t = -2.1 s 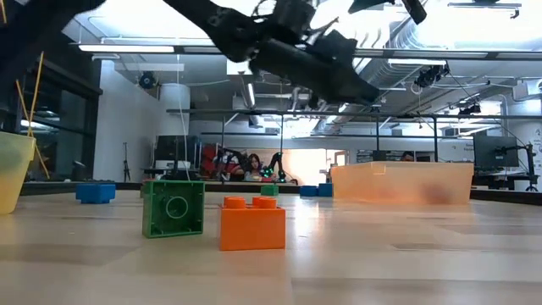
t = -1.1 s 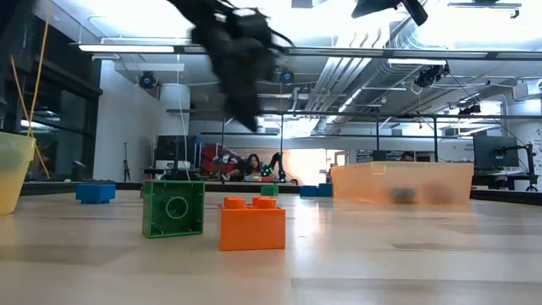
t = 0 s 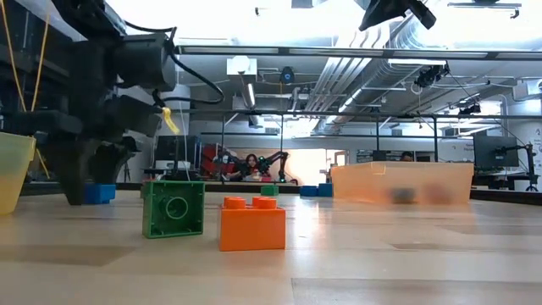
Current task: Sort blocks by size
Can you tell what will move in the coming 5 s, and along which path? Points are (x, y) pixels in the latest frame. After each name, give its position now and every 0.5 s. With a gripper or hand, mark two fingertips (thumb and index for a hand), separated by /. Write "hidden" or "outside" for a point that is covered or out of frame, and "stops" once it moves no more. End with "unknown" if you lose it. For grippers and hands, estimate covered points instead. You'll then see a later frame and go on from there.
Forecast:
blue block: (96, 192) (155, 177) (267, 148) (364, 124) hidden hidden hidden hidden hidden hidden hidden
green block: (151, 191) (151, 191) (151, 191) (151, 191) (151, 191) (151, 191) (151, 191) (186, 181) (252, 162) (319, 143) (371, 134)
robot's left gripper: (101, 203)/(74, 206) (170, 183)/(167, 184) (320, 109)/(324, 106) (364, 131)/(374, 125) (325, 137)/(341, 120) (201, 145)/(217, 143) (139, 184)/(152, 187) (145, 199)/(155, 202) (193, 167)/(197, 166) (304, 139)/(309, 134) (372, 137)/(382, 129)
robot's right gripper: (358, 29)/(358, 29) (356, 26)/(356, 26) (336, 18)/(336, 18) (336, 16)/(336, 16) (338, 19)/(338, 19) (348, 41)/(349, 41) (348, 41)/(348, 41) (347, 40)/(347, 40) (347, 40)/(347, 40) (331, 35)/(331, 35) (331, 34)/(331, 34)

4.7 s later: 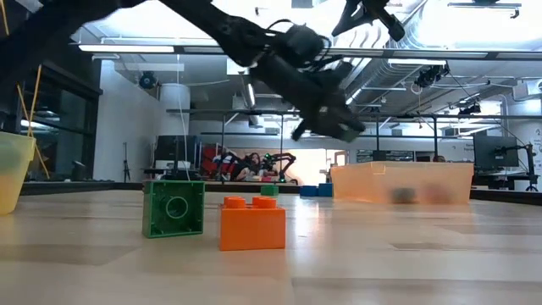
robot's left gripper: (350, 140)/(356, 134) (361, 133)/(381, 119) (248, 135)/(264, 127) (175, 166)/(195, 165) (167, 176)/(190, 177) (168, 181)/(191, 181) (167, 183)/(190, 184) (174, 186)/(198, 189) (173, 193)/(196, 196) (157, 162)/(178, 165) (138, 187)/(168, 188)
robot's right gripper: (331, 34)/(331, 34) (331, 34)/(331, 34) (332, 39)/(332, 39) (331, 43)/(331, 43) (330, 43)/(330, 43) (330, 42)/(330, 42) (330, 43)/(330, 43) (331, 45)/(331, 45) (333, 48)/(333, 48) (335, 52)/(335, 52) (324, 72)/(324, 72)

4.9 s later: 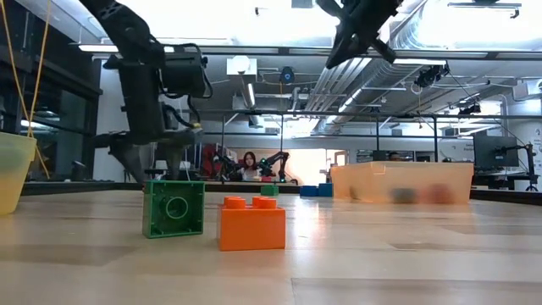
blue block: hidden hidden (258, 98) (348, 99) (384, 194) stops
red block: (150, 186) hidden (150, 186) (150, 186) (150, 186) (150, 186) (150, 186) (150, 186) (150, 186) (172, 170) (252, 134)
robot's left gripper: (142, 183)/(172, 183) (141, 200)/(164, 200) (239, 134)/(243, 131) (352, 102)/(356, 98) (342, 122)/(358, 111) (229, 141)/(246, 138) (134, 165)/(160, 161) (133, 193)/(159, 191) (138, 187)/(163, 186) (149, 190)/(155, 190) (246, 127)/(250, 123)
robot's right gripper: (326, 67)/(326, 67) (320, 78)/(320, 78) (328, 24)/(328, 25) outside outside (351, 1)/(351, 1) (355, 8)/(355, 8) stops

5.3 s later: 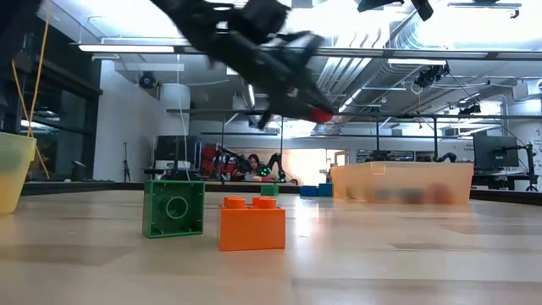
red block: (320, 114) (383, 154) hidden hidden hidden hidden hidden hidden hidden hidden hidden
green block: (269, 190) (269, 190) (269, 190) (269, 190) (269, 190) (267, 190) (268, 181) (321, 134) (373, 88) (385, 180) (384, 183)
robot's left gripper: (323, 121)/(327, 116) (375, 124)/(387, 116) (300, 129)/(312, 124) (258, 169)/(272, 167) (257, 183)/(276, 182) (263, 189)/(281, 187) (236, 191)/(241, 190) (224, 174)/(226, 172) (362, 93)/(367, 87) (366, 142)/(379, 133) (298, 144)/(311, 139)
robot's right gripper: (357, 10)/(357, 10) (357, 10)/(357, 10) (359, 14)/(359, 14) (354, 21)/(355, 21) (345, 33)/(345, 33) (344, 33)/(344, 33) (344, 32)/(344, 32) (344, 32)/(344, 32) outside outside outside

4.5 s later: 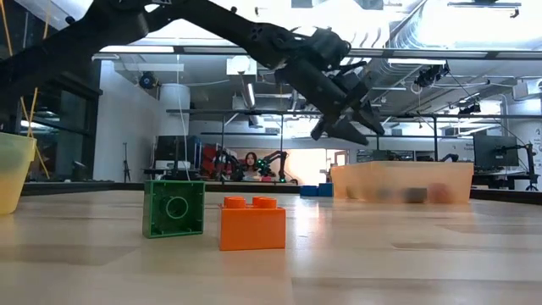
human hand: outside outside outside (373, 3)/(309, 12) (450, 25)/(313, 144) (470, 39)/(300, 211) outside outside outside outside outside
robot's left gripper: (366, 142)/(379, 133) (298, 144)/(311, 139) (310, 156)/(310, 156) (326, 173)/(326, 173) (327, 173)/(327, 173) (324, 182)/(324, 182) (304, 136)/(304, 136) (258, 88)/(258, 88) (192, 40)/(192, 40) (187, 41)/(187, 41) (187, 41)/(187, 41)
robot's right gripper: outside outside outside outside outside outside outside (318, 34)/(318, 34) (313, 139)/(313, 139) (326, 167)/(326, 167) (326, 180)/(326, 180)

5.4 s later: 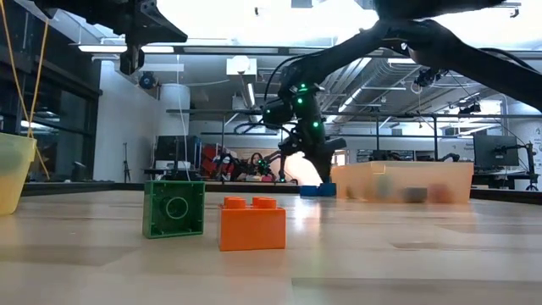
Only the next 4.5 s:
blue block: (309, 191) (293, 191) (286, 191) (290, 193) (296, 194) (296, 194) (295, 194) (288, 195) (277, 197) (277, 197)
blue block: (328, 190) (318, 190) (314, 191) (314, 191) (314, 191) (314, 191) (313, 191) (298, 193) (283, 193) (283, 193)
robot's right gripper: (327, 184)/(327, 184) (287, 186)/(287, 186) (289, 186)/(289, 186) (290, 189)/(290, 189) (296, 170)/(296, 170) (306, 181)/(306, 181) (317, 188)/(317, 188) (322, 203)/(322, 203) (319, 134)/(319, 134) (269, 116)/(269, 117)

